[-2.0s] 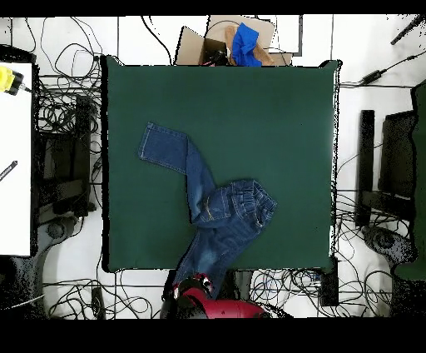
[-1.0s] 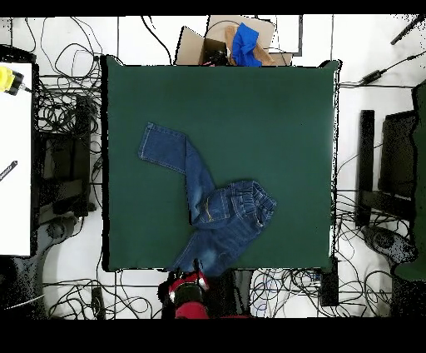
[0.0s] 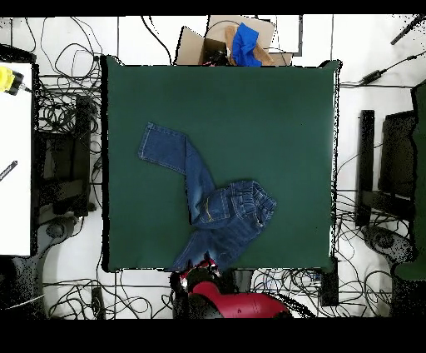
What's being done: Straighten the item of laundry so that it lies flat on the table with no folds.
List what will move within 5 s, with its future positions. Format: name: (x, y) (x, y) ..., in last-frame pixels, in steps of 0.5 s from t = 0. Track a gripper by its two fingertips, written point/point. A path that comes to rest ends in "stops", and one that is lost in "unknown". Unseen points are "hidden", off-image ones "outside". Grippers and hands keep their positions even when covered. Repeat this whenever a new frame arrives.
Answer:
gripper: (194, 250)/(206, 244) (192, 232)/(202, 225) (198, 227)/(209, 218) (207, 202)/(218, 193) (199, 171)/(209, 162) (200, 166)/(208, 155) (234, 176)/(240, 164) (292, 201)/(299, 190) (288, 220)/(294, 210) (262, 234)/(267, 224) (249, 246)/(254, 235)

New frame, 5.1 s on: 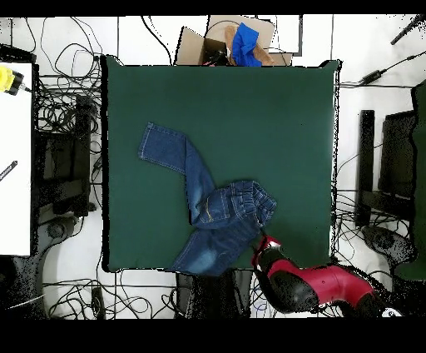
gripper: (250, 243)/(255, 233) (246, 248)/(251, 237) (230, 245)/(234, 234) (216, 241)/(221, 230) (213, 234)/(218, 223) (213, 222)/(219, 210) (212, 208)/(217, 197) (223, 206)/(229, 195) (236, 210)/(243, 200) (235, 209)/(242, 199) (236, 202)/(237, 200)

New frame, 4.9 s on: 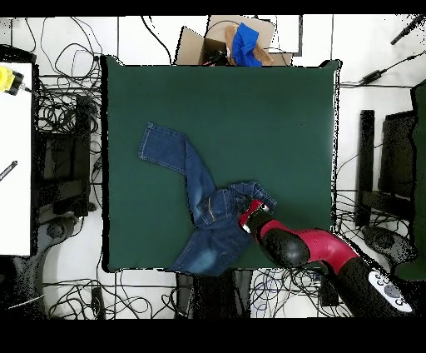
blue denim jeans: (210, 204) (210, 204) (210, 204) (209, 204) (205, 203) (201, 202) (200, 202) (200, 202) (200, 202) (198, 205) (195, 207)
gripper: (234, 206)/(240, 198) (236, 201)/(236, 201) (236, 201)/(236, 201) (233, 201)/(233, 201) (221, 199)/(221, 199) (208, 196)/(208, 196) (209, 197)/(209, 197) (207, 197)/(207, 197) (209, 200)/(209, 200) (199, 204)/(199, 204) (194, 209)/(194, 209)

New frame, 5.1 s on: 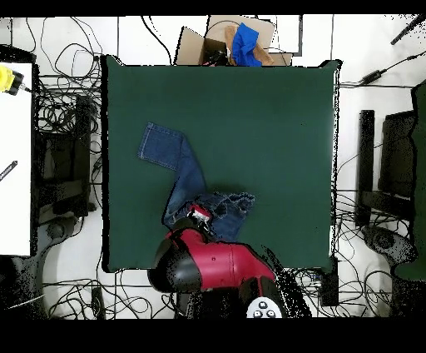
blue denim jeans: (195, 207) (196, 206) (196, 206) (196, 206) (196, 206) (196, 207) (196, 206) (199, 201) (201, 199) (208, 198) (217, 198)
gripper: (195, 209)/(195, 209) (205, 210)/(205, 210) (206, 211)/(206, 211) (206, 211)/(206, 211) (206, 211)/(206, 211) (204, 212)/(204, 212) (202, 213)/(202, 213) (212, 196)/(212, 196) (215, 186)/(215, 186) (234, 186)/(234, 186) (256, 182)/(256, 182)

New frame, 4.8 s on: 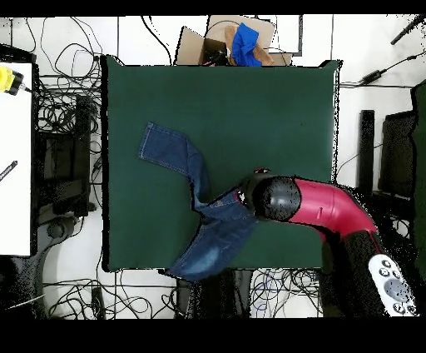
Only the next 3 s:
blue denim jeans: (213, 199) (223, 196) (231, 184) (236, 177) (236, 175) (238, 174) (239, 170)
gripper: (248, 185)/(248, 185) (270, 175)/(270, 175) (291, 166)/(291, 166) (296, 160)/(296, 160) (297, 156)/(297, 156) (300, 155)/(300, 155) (295, 160)/(309, 147)

